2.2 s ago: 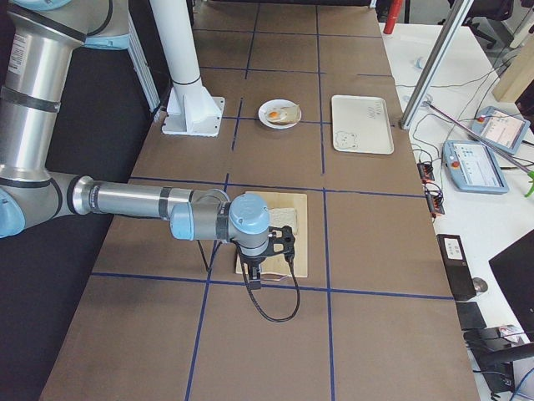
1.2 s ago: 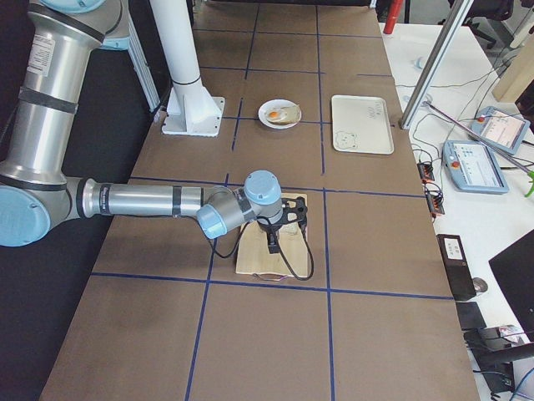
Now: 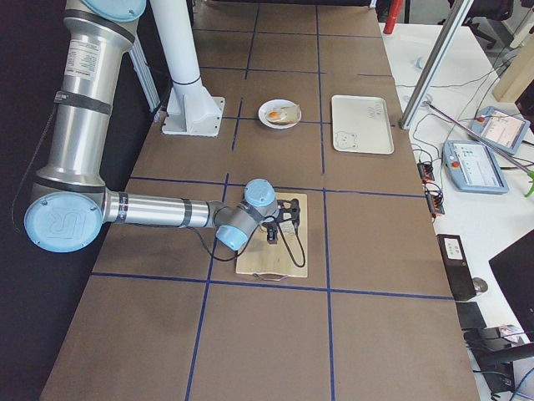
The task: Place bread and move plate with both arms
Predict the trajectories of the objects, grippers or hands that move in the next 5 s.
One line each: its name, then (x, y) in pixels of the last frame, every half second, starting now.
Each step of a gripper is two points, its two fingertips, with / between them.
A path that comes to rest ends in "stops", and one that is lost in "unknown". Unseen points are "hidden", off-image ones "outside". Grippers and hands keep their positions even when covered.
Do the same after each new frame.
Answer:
bread slice: (279, 221) (279, 221) (279, 218) (282, 201) (290, 167) (298, 134) (296, 109) (288, 107) (284, 107) (284, 109) hidden
robot's right gripper: (276, 220)/(276, 240) (275, 221)/(275, 238) (273, 225)/(273, 228) (271, 217)/(271, 218) (280, 183)/(280, 184) (297, 138)/(297, 139) (293, 108)/(293, 108) (283, 103)/(283, 104) (279, 110)/(279, 111) (279, 113)/(278, 120) (293, 120)/(292, 137)

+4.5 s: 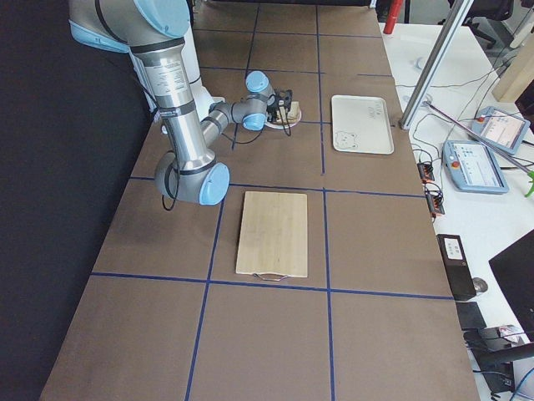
robot's left gripper: (295, 0)/(292, 7) outside/(294, 6) outside/(301, 5) (310, 0)/(303, 7) (305, 23)/(300, 27) (294, 61)/(294, 62) (279, 89)/(280, 87) (276, 103)/(278, 100) (277, 105)/(278, 104) (275, 108)/(276, 107) (274, 109)/(275, 108)
robot's right gripper: (279, 112)/(278, 119) (292, 119)/(290, 136) (301, 145)/(306, 163) (286, 206)/(297, 228) (263, 238)/(273, 264) stops

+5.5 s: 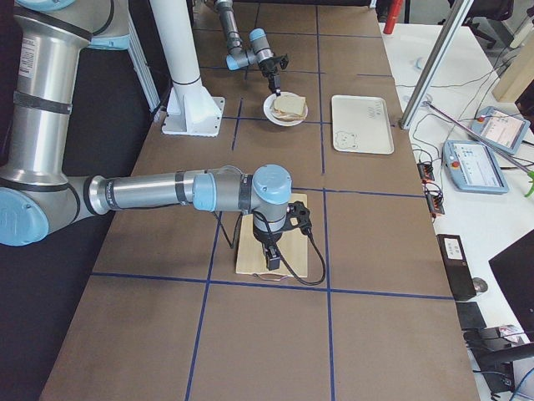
bread slice: (290, 104) (321, 103) (353, 102) (365, 105) (368, 110) stops
white plate with egg toast: (285, 109) (318, 108) (351, 107) (362, 110) (364, 114) stops
robot's left gripper: (280, 100)/(280, 100) (301, 92)/(301, 91) (337, 99)/(338, 98) (352, 106)/(353, 105) (348, 108)/(355, 104) (342, 94)/(351, 90) (337, 66)/(340, 68) (330, 31)/(326, 38) (309, 7)/(305, 15) outside/(292, 4) outside/(288, 4)

